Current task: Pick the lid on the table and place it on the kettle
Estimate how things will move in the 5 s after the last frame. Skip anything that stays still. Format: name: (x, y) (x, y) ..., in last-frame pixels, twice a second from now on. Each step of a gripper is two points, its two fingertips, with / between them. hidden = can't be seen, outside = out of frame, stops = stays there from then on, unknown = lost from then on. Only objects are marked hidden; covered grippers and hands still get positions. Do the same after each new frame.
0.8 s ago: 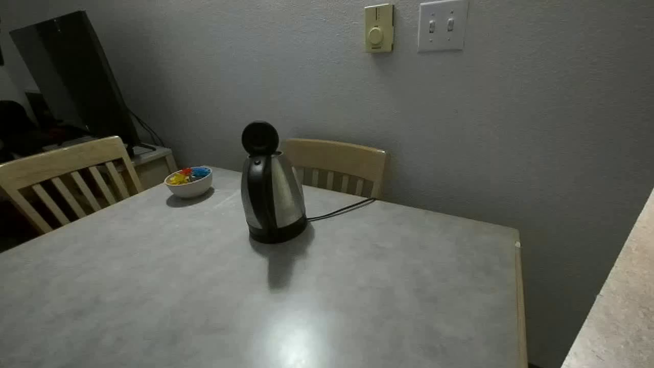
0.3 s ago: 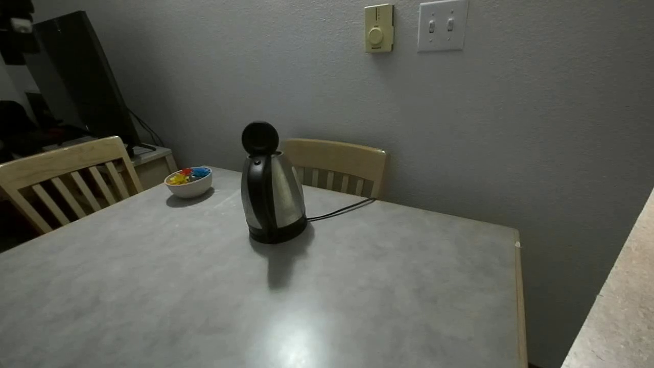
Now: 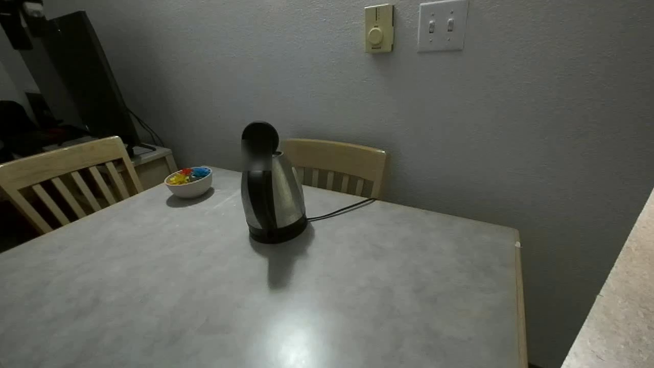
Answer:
gripper: (45, 35)/(25, 46) (60, 29)/(39, 39) (143, 8)/(118, 16) (184, 31)/(160, 35) (192, 39)/(172, 41) (230, 82)/(223, 78) (242, 107)/(242, 107) (247, 122)/(247, 122) (246, 121)/(246, 121) (257, 135)/(257, 135) (264, 145)/(264, 145)

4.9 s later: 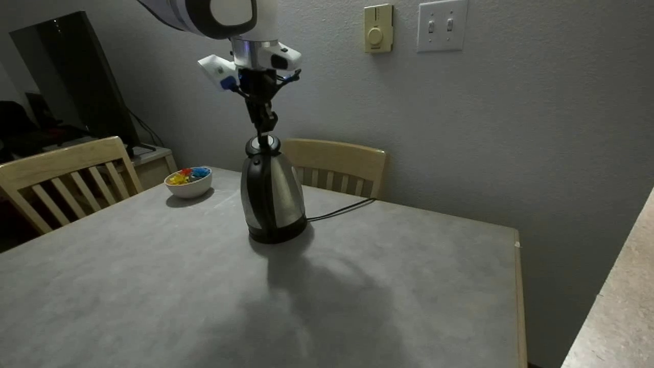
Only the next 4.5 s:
gripper: (264, 144)/(264, 143) (264, 151)/(264, 151) (267, 154)/(267, 154) (262, 155)/(262, 155) (256, 153)/(256, 153) (245, 127)/(245, 127) (244, 119)/(243, 119) (248, 119)/(239, 117) (242, 125)/(230, 119) unknown

